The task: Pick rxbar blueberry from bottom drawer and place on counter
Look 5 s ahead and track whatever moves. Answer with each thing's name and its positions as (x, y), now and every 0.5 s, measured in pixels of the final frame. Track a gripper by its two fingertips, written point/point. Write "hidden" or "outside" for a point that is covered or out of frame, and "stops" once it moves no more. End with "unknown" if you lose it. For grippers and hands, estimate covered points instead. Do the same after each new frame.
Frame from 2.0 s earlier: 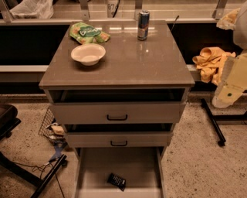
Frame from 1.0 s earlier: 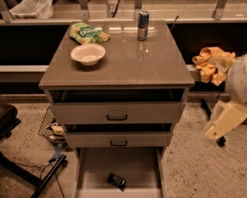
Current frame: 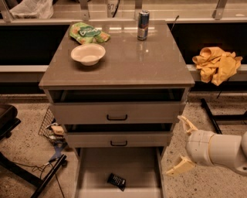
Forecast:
gripper: (178, 117)/(167, 174) (171, 123)/(155, 174) (159, 133)/(143, 181) (146, 145)/(132, 188) (137, 155)/(126, 194) (130, 162)/(120, 196) (128, 161)/(115, 196) (117, 162)/(110, 196) (113, 159)/(105, 192) (115, 158)/(107, 190) (118, 160)/(110, 192)

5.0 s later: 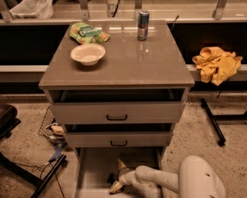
dark blue rxbar blueberry snack bar: (117, 182) (117, 182) (117, 182) (117, 182) (117, 183) (118, 182) (123, 178) (135, 172) (151, 164) (165, 160) (178, 156)
gripper: (118, 160)/(110, 192) (118, 164)/(111, 194) (115, 169)/(111, 194) (113, 172)/(111, 192) (112, 175)/(110, 189) (113, 175)/(111, 186) (117, 170)/(115, 181) (129, 164)/(126, 175) (146, 156)/(142, 166) (161, 150)/(156, 159) (173, 145)/(168, 155)

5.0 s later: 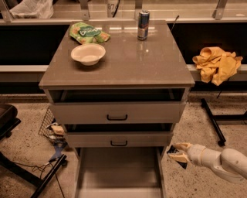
dark blue rxbar blueberry snack bar: (178, 156) (180, 151) (187, 138) (199, 122) (213, 108) (225, 95) (234, 82) (224, 73) (188, 63) (165, 58) (163, 58)
gripper: (173, 145)/(168, 155) (176, 140)/(170, 150) (183, 127)/(176, 136) (194, 110)/(186, 119) (209, 95)/(199, 104) (222, 81)/(209, 90) (232, 67)/(217, 77) (221, 57)/(208, 69) (181, 49)/(173, 63) (158, 46)/(152, 60) (156, 45)/(150, 60)

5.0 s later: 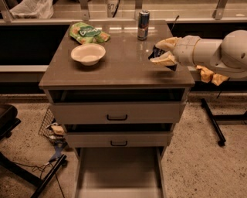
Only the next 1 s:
dark blue rxbar blueberry snack bar: (163, 58) (158, 61) (153, 65)
gripper: (156, 45)/(150, 60) (161, 36)/(150, 64) (166, 27)/(149, 68)

